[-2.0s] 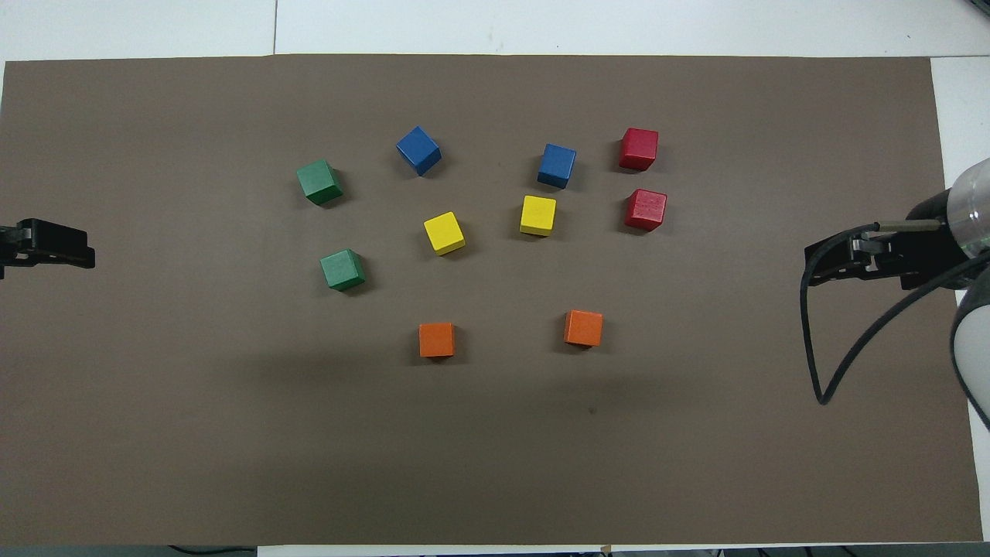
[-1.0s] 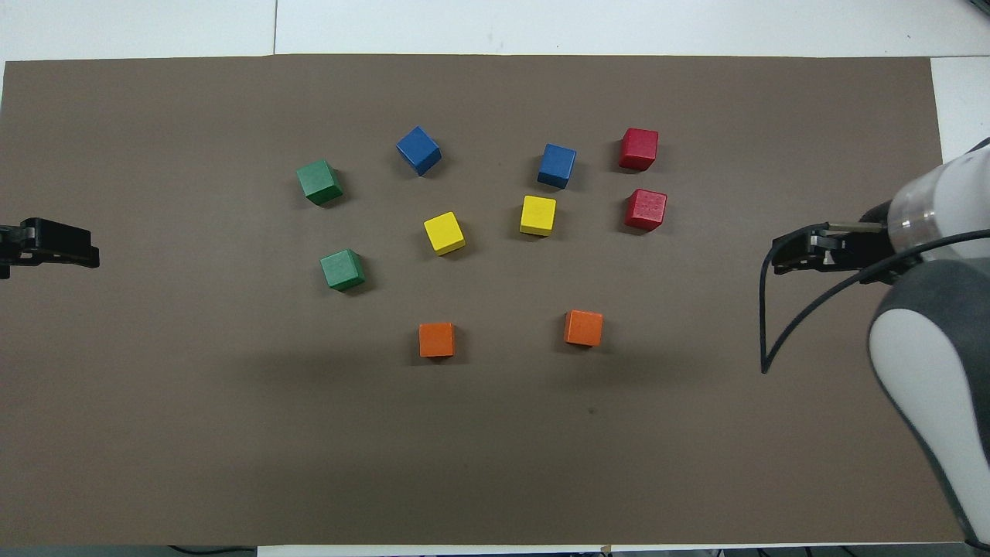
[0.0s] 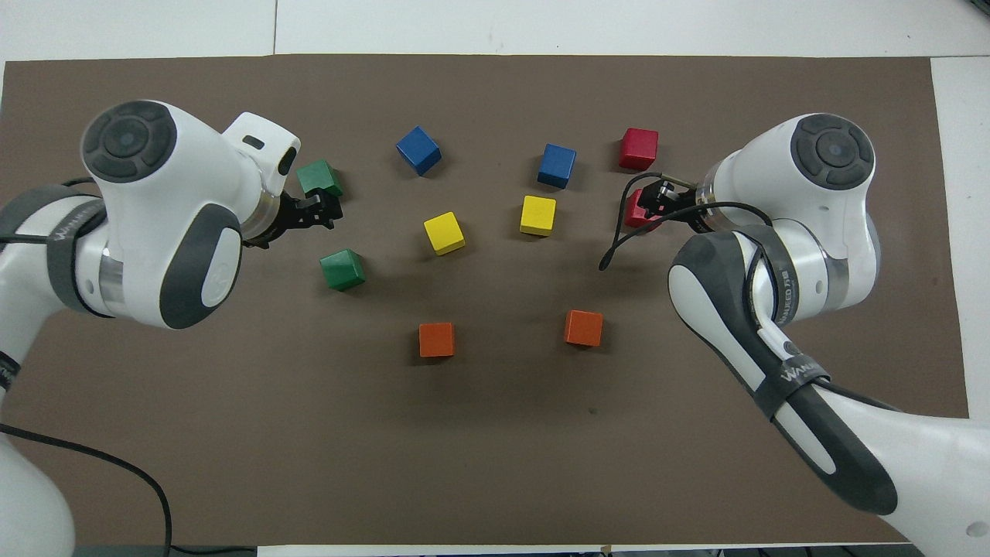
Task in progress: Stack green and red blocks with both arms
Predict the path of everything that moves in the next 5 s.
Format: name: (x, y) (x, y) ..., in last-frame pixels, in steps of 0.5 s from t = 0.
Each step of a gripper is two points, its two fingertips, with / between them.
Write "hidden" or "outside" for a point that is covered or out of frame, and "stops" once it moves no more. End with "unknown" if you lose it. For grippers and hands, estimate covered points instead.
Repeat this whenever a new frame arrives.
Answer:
green block: (343, 269) (343, 269) (337, 270) (300, 269) (162, 245) (169, 239) stops
green block: (319, 183) (319, 183) (319, 183) (319, 183) (319, 183) (319, 183) (319, 183) (319, 183) (319, 183) (319, 183) (283, 186)
red block: (645, 209) (645, 209) (645, 209) (645, 209) (668, 207) (760, 203) (778, 224) (786, 232) hidden (786, 232) (786, 232)
robot's left gripper: (324, 220)/(265, 238) (348, 248)/(297, 270) (362, 250)/(314, 275) (323, 254)/(292, 266) (163, 238)/(128, 241) (183, 228)/(152, 232) (195, 221)/(142, 228) (253, 147)/(199, 171) (315, 149)/(271, 179) (342, 157)/(298, 186) (304, 176)/(274, 189)
robot's right gripper: (704, 237)/(651, 212) (682, 220)/(629, 201) (677, 214)/(626, 197) (670, 217)/(624, 203) (667, 216)/(637, 208) (796, 206)/(761, 207) (803, 230)/(772, 232) (804, 227)/(762, 228) (762, 188)/(699, 184) (693, 159)/(636, 149) (669, 143)/(615, 136)

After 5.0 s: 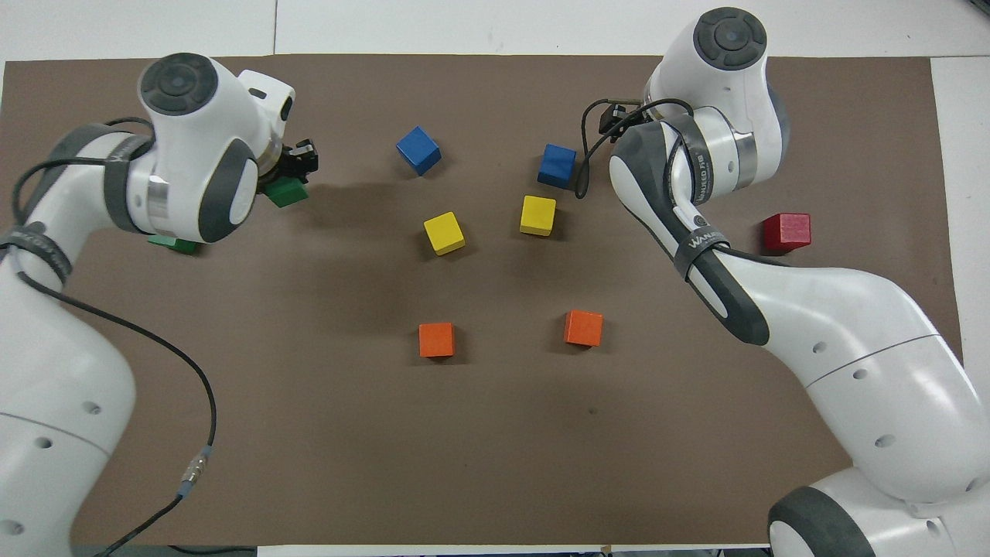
green block: (282, 186) (116, 203) (145, 214) (153, 218) stops
robot's left gripper: (299, 176)/(268, 188) (135, 199)/(98, 198) (170, 210)/(137, 208) (173, 214)/(141, 212) (175, 216)/(143, 214) (183, 219)/(132, 215) (176, 210)/(119, 205) (127, 211)/(61, 206) (87, 218)/(12, 218) (65, 235)/outside (53, 246)/outside
robot's right gripper: (668, 144)/(615, 136) (664, 142)/(614, 135) (651, 143)/(622, 138) (719, 145)/(686, 145) (815, 197)/(781, 199) (816, 215)/(783, 217) (815, 215)/(782, 215) (832, 211)/(775, 211) (849, 210)/(785, 214) (920, 268)/(840, 274) (935, 285)/(851, 292)

